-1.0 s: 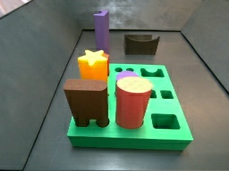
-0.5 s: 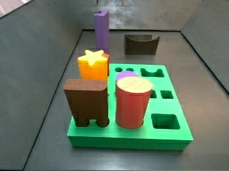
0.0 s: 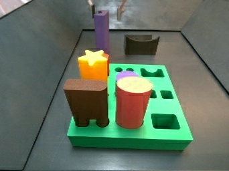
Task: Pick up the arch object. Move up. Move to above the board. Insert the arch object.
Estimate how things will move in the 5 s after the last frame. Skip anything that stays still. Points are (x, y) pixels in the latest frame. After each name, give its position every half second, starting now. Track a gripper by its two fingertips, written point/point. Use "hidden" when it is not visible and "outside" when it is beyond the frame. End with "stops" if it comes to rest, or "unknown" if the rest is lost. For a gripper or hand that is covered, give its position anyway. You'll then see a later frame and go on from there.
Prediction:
purple arch block: (102, 34) (103, 34) (103, 34) (104, 33) (104, 26) (106, 15) (111, 5) (111, 2) (104, 3) (100, 6) (102, 8)
gripper: (118, 21)/(96, 19) (113, 27)/(100, 25) (112, 27)/(102, 26) (112, 27)/(102, 26) (112, 16)/(102, 15) (116, 3)/(105, 3) outside outside outside outside outside

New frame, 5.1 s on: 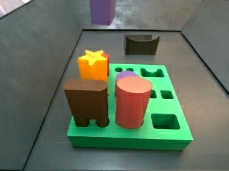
purple arch block: (103, 8) (115, 9) (123, 11) (127, 14) (137, 17) (148, 24) (160, 34) (167, 40) (163, 43) (160, 45) (159, 47)
gripper: outside outside outside outside outside (156, 8)/(151, 2) (166, 29)/(162, 22) (174, 37)/(170, 30) (170, 40)/(166, 32) (166, 43)/(163, 35) (166, 43)/(163, 35)

